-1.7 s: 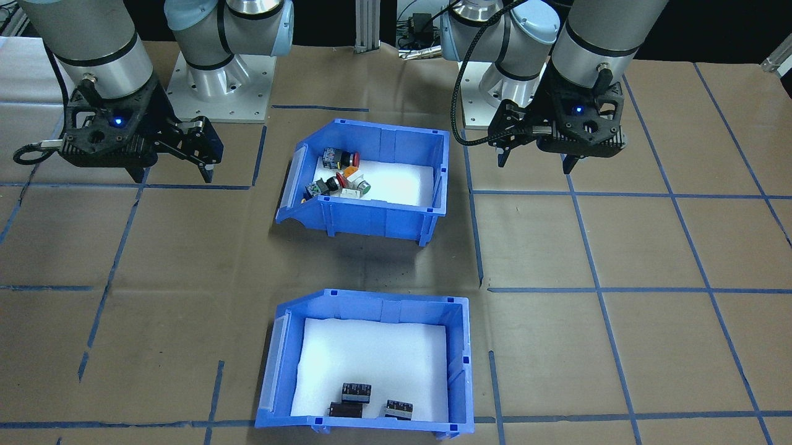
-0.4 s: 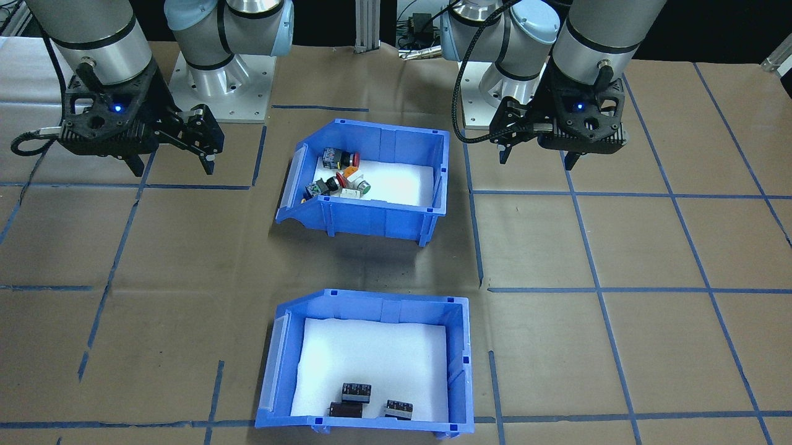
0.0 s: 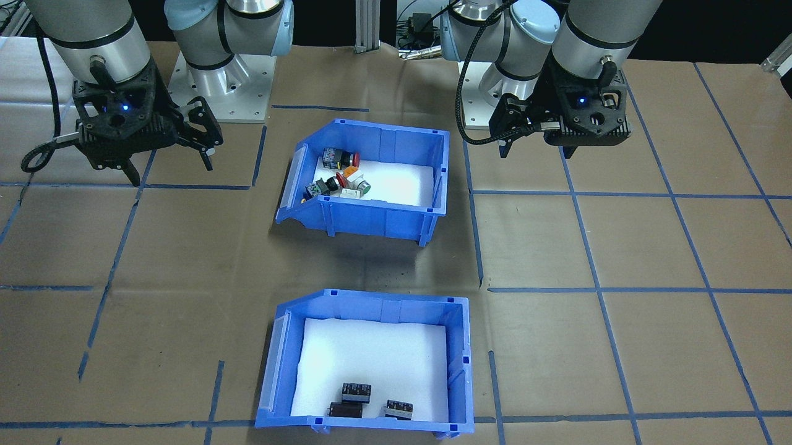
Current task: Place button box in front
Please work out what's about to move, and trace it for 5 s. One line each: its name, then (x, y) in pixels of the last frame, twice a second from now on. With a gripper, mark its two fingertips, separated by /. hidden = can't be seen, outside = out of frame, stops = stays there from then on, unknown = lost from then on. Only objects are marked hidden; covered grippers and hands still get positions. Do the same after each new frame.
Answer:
blue bin with push buttons: (368, 182) (368, 182) (368, 182) (368, 182) (368, 182) (368, 182) (368, 181) (368, 181) (376, 191) (384, 200) (390, 225)
blue bin with black capacitors: (368, 362) (368, 362) (368, 362) (368, 362) (368, 362) (368, 362) (369, 363) (370, 368) (288, 375) (206, 382) (126, 381)
left gripper: (136, 185)/(209, 169) (172, 255)/(217, 237) (231, 311)/(252, 292) (341, 331)/(350, 309) (359, 333)/(365, 311) (376, 335)/(380, 314) (390, 334)/(392, 316) (383, 327)/(384, 319) (289, 331)/(292, 324) (196, 335)/(199, 328) (98, 328)/(102, 321)
right gripper: (504, 158)/(568, 158) (491, 163)/(534, 150) (470, 161)/(494, 140) (429, 146)/(440, 128) (417, 144)/(426, 127) (404, 142)/(411, 126) (394, 140)/(399, 126) (394, 139)/(396, 132) (396, 150)/(398, 143) (398, 162)/(400, 155) (400, 186)/(403, 180)

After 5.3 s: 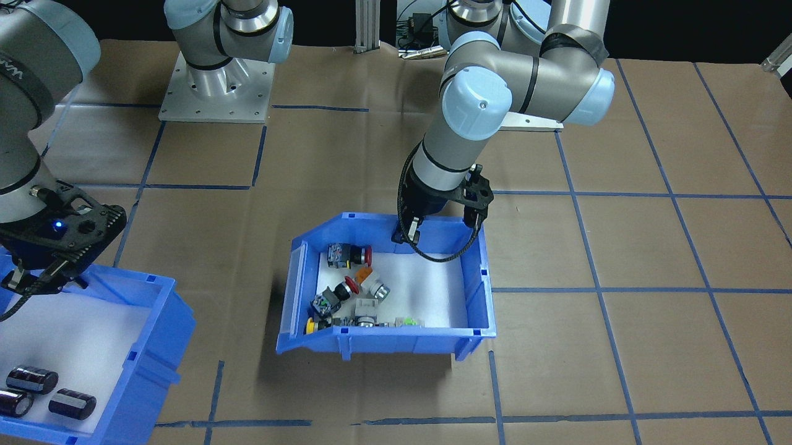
blue bin with push buttons: (389, 286) (371, 334) (360, 347) (351, 354) stops
blue bin with black capacitors: (77, 356) (85, 316) (110, 275) (136, 236) (155, 218) (173, 199) (204, 191) (238, 185) (272, 180) (289, 183) (304, 187)
left gripper: (19, 292)/(24, 286) (37, 263)/(42, 258) (73, 225)/(78, 220) (112, 188)/(117, 183) (137, 171)/(142, 166) (162, 153)/(167, 149) (198, 146)/(203, 142) (237, 143)/(240, 138) (275, 139)/(278, 134) (293, 143)/(295, 138) (309, 148)/(311, 143)
right gripper: (402, 242)/(405, 235) (389, 290)/(392, 283) (380, 306)/(382, 299) (371, 315)/(373, 308) (367, 316)/(370, 305) (363, 317)/(367, 303) (392, 286)/(399, 272) (428, 247)/(440, 233) (464, 208)/(481, 195) (480, 183)/(514, 175) (495, 160)/(546, 158)

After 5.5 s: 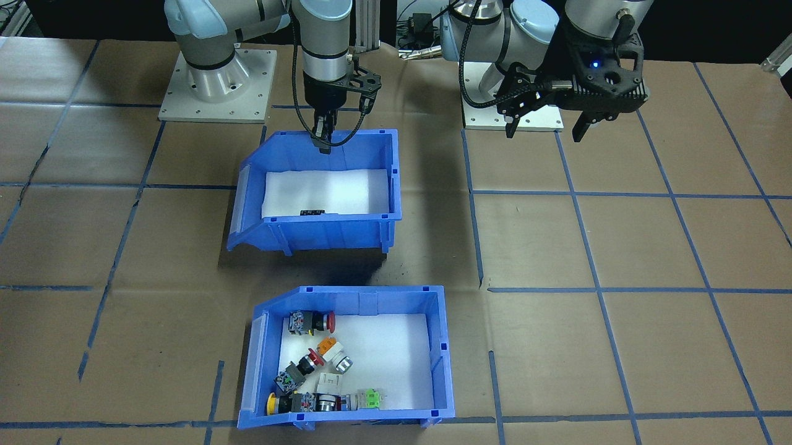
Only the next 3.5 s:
left gripper: (324, 152)/(325, 147) (311, 149)/(311, 137) (284, 148)/(291, 131) (217, 150)/(253, 137) (150, 152)/(216, 143) (146, 159)/(212, 154) (144, 167)/(211, 166) (142, 169)/(209, 170)
right gripper: (510, 137)/(577, 141) (507, 150)/(573, 155) (505, 159)/(570, 166) stops

